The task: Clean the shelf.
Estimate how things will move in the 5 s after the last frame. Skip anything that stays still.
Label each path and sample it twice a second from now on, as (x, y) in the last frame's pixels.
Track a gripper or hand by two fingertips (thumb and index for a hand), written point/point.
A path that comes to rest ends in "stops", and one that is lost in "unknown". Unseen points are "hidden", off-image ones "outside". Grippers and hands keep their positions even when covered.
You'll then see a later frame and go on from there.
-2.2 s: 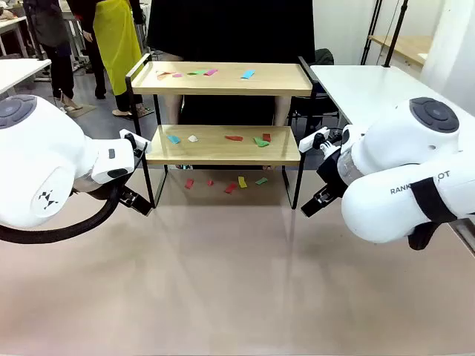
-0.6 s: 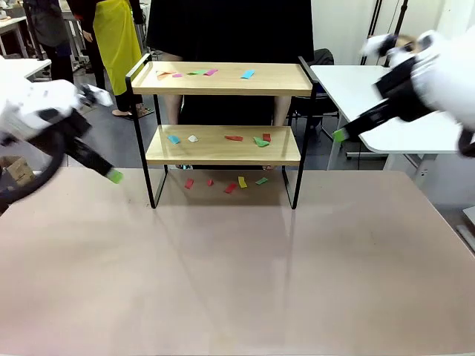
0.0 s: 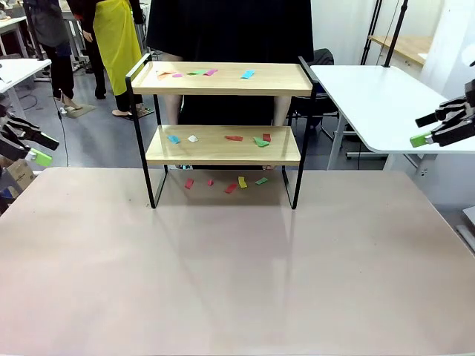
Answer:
teal microfiber duster: hidden hidden hidden hidden hidden hidden hidden hidden hidden (186, 156) (178, 146)
hand on the left: (189, 163)/(183, 168) (189, 163)/(183, 168) (189, 163)/(183, 168) (189, 163)/(183, 168) (189, 163)/(183, 168) (189, 163)/(183, 168) (189, 163)/(183, 168) (189, 163)/(183, 168) (189, 163)/(183, 168) (190, 163)/(184, 168) (179, 159)/(172, 164)
robot's left gripper: (49, 162)/(57, 146) (49, 163)/(56, 146) (28, 147)/(41, 132) (34, 144)/(46, 128) (38, 145)/(50, 129) (57, 151)/(69, 137) (42, 143)/(56, 128) (35, 133)/(50, 119) (29, 132)/(45, 117) stops
robot's right gripper: (419, 124)/(412, 140) (419, 126)/(412, 143) (442, 113)/(444, 129) (446, 119)/(452, 133) (447, 118)/(451, 133) (430, 123)/(433, 136) (430, 122)/(433, 135) (435, 113)/(438, 126) stops

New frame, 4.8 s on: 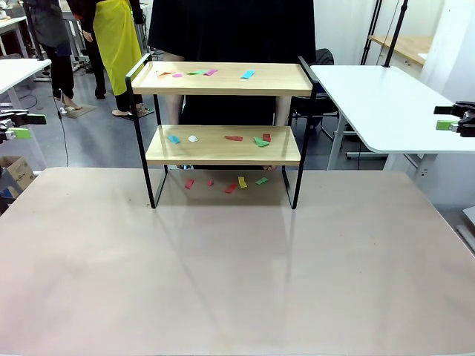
teal microfiber duster: (186, 156) (167, 131) (122, 102) (116, 102) (119, 109) (120, 111) stops
hand on the left: (190, 164)/(184, 168) (163, 152)/(155, 159) (114, 98)/(106, 107) (108, 95)/(99, 104) (112, 104)/(102, 112) (113, 106)/(102, 114) (113, 108)/(102, 117) stops
robot's left gripper: (30, 134)/(46, 119) (30, 134)/(46, 119) (30, 134)/(46, 119) (30, 134)/(46, 119) (30, 134)/(46, 119) (30, 134)/(46, 119) (10, 98)/(24, 86) (3, 68)/(2, 60) (55, 81)/(29, 73) (73, 96)/(45, 89) (90, 114)/(61, 110)

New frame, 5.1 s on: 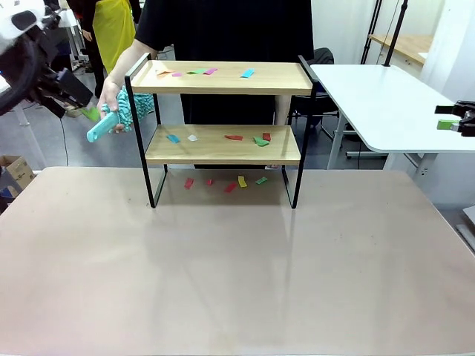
teal microfiber duster: (121, 114) (121, 114) (119, 114) (117, 113) (114, 112) (114, 113) (111, 115) (109, 114) (107, 113) (86, 106) (47, 108)
hand on the left: (114, 111)/(104, 119) (114, 111)/(104, 119) (113, 110)/(102, 118) (110, 109)/(99, 118) (108, 108)/(96, 117) (108, 110)/(97, 119) (99, 104)/(85, 102) outside outside outside outside
robot's left gripper: (95, 118)/(65, 114) (116, 127)/(81, 122) (121, 135)/(87, 131) (107, 134)/(102, 133) (101, 132)/(90, 131) (96, 135)/(90, 134) (94, 136)/(88, 136) (95, 137)/(90, 136) (95, 137)/(90, 136) (56, 115)/(51, 114) outside

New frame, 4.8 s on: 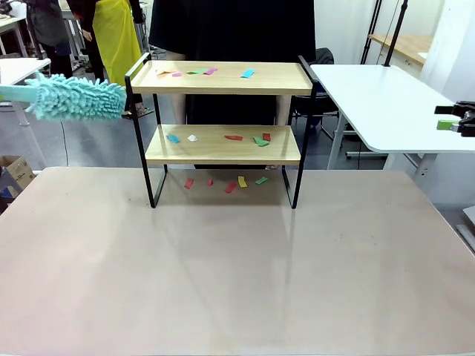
teal microfiber duster: (56, 97) (33, 125) (29, 168) (28, 179) (28, 180) (28, 180) (28, 180) (28, 180) (28, 180) (57, 184) (105, 190)

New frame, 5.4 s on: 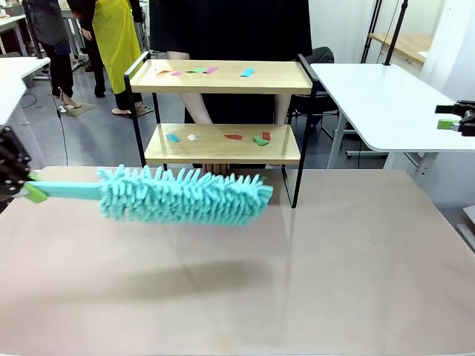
teal microfiber duster: (144, 194) (169, 197) (194, 199) (208, 196) (219, 192) (231, 190) (239, 190) (241, 190) (242, 189) (248, 186) (258, 183)
robot's left gripper: (40, 197)/(43, 191) (110, 202)/(111, 197) (113, 203)/(114, 198) (144, 218)/(144, 213) (166, 210)/(163, 207) (194, 215)/(190, 212) (209, 217)/(205, 215) (210, 220)/(206, 217) (215, 215)/(210, 214) (233, 211)/(228, 210) (247, 210)/(242, 209)

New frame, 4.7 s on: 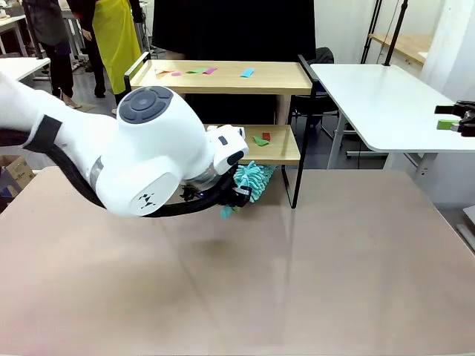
teal microfiber duster: (251, 184) (262, 183) (269, 188) (272, 190) (270, 191) (260, 190) (237, 190) (208, 190) (180, 189) (179, 189) (185, 189)
robot's left gripper: (238, 208)/(233, 208) (251, 211)/(246, 210) (263, 219)/(258, 219) (270, 227)/(265, 227) (268, 226)/(263, 226) (257, 225)/(252, 225) (233, 226)/(229, 226) (202, 226)/(197, 226) (157, 225)/(152, 224) (156, 223)/(151, 222) (164, 223)/(159, 222)

